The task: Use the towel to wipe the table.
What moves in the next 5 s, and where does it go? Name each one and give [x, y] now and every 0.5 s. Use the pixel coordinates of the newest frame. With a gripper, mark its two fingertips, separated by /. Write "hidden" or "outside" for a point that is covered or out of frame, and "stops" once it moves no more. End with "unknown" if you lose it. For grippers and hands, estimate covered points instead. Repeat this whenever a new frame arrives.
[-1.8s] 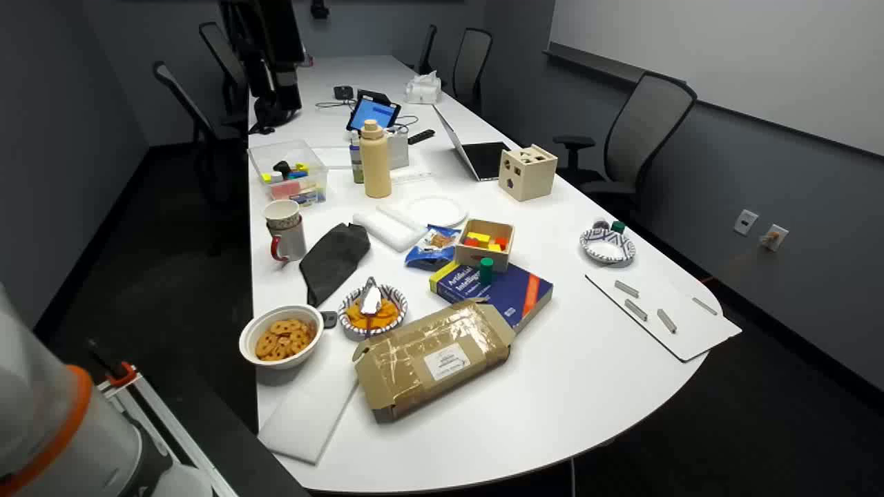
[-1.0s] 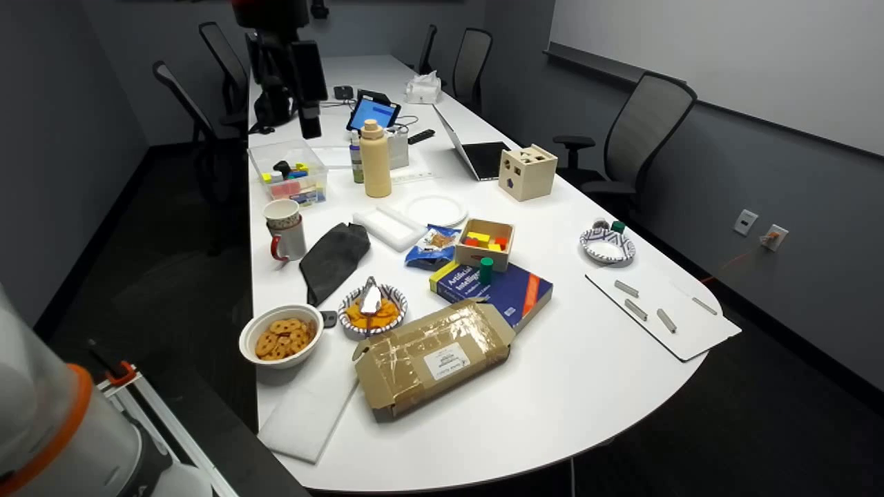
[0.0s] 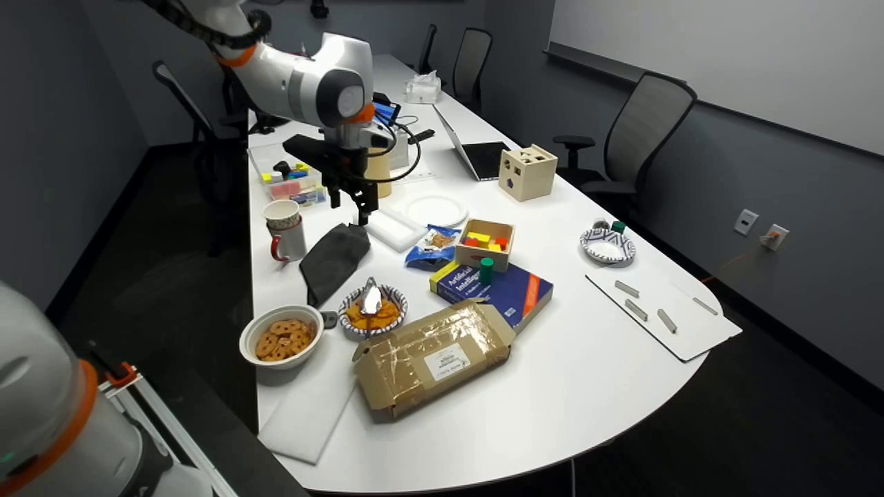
black towel: [333, 260] [333, 260] [333, 260] [333, 260] [333, 260] [336, 260] [339, 261] [349, 264] [363, 270] [341, 276] [319, 281]
gripper: [363, 224]/[337, 208] [362, 223]/[337, 208] [354, 239]/[330, 225] [351, 255]/[328, 241] [355, 260]/[333, 247] [356, 260]/[340, 250] [349, 255]/[345, 252] [357, 256]/[355, 255] [376, 268]/[375, 266] [342, 278]/[340, 276] [306, 283]/[304, 281]

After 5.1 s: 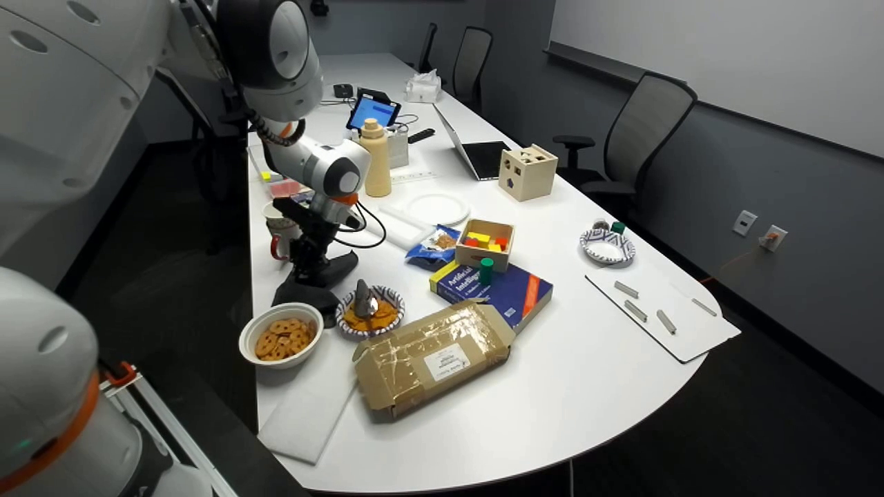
black towel: [314, 283] [305, 281] [324, 271] [340, 262] [353, 262] [372, 267] [380, 276] [371, 272] [348, 273] [321, 280] [324, 274]
gripper: [297, 286]/[295, 284] [292, 281]/[290, 279] [319, 266]/[317, 264] [334, 250]/[333, 249] [352, 253]/[351, 252] [376, 262]/[375, 261] [386, 283]/[385, 282] [371, 279]/[370, 277] [347, 275]/[346, 273] [316, 283]/[314, 281] [316, 270]/[315, 269]

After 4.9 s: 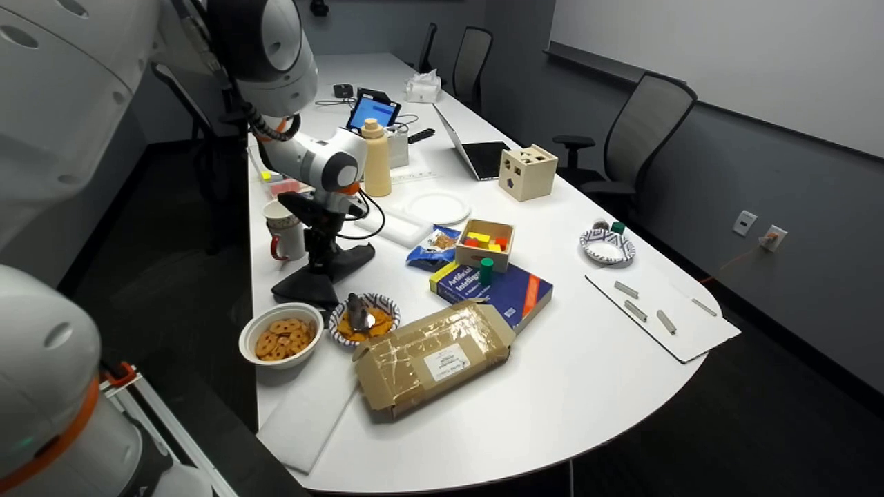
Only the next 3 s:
black towel: [322, 276] [334, 261] [352, 261] [368, 267] [362, 269] [349, 263] [344, 245]
gripper: [314, 273]/[313, 272] [328, 249]/[327, 247] [353, 252]/[352, 251] [376, 264]/[375, 262] [368, 272]/[367, 271] [347, 256]/[346, 254] [339, 231]/[338, 229]

